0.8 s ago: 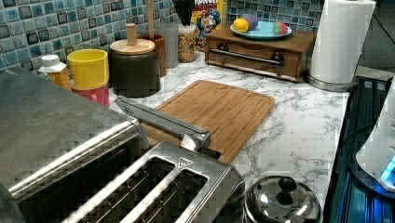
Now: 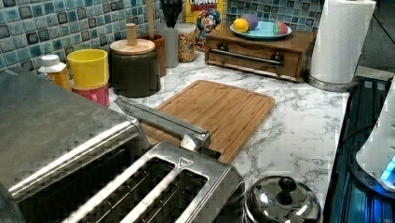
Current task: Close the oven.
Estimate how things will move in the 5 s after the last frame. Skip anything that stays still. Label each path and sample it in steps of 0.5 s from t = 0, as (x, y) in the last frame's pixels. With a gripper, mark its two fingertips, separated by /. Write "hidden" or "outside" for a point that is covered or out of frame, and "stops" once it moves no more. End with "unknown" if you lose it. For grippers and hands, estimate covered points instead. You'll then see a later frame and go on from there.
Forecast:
glass oven door with metal handle: (154, 128) (154, 128) (154, 128) (154, 128) (154, 128) (154, 128) (154, 128) (154, 128) (154, 127) (150, 122) (145, 116)
black robot gripper: (169, 28)/(172, 28) (172, 51)/(176, 52) (176, 77)/(180, 78) (172, 99)/(177, 101) (171, 110)/(175, 112) (169, 116)/(174, 117) (167, 118)/(172, 120) (164, 124)/(168, 126) (164, 123)/(168, 125) (159, 113)/(163, 115) (151, 103)/(155, 104)

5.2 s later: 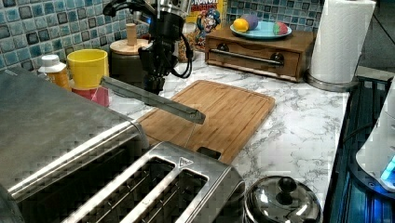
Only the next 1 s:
glass oven door with metal handle: (144, 115) (128, 109) (112, 104)
black robot gripper: (148, 100)/(152, 102) (122, 96)/(127, 98) (96, 93)/(102, 94)

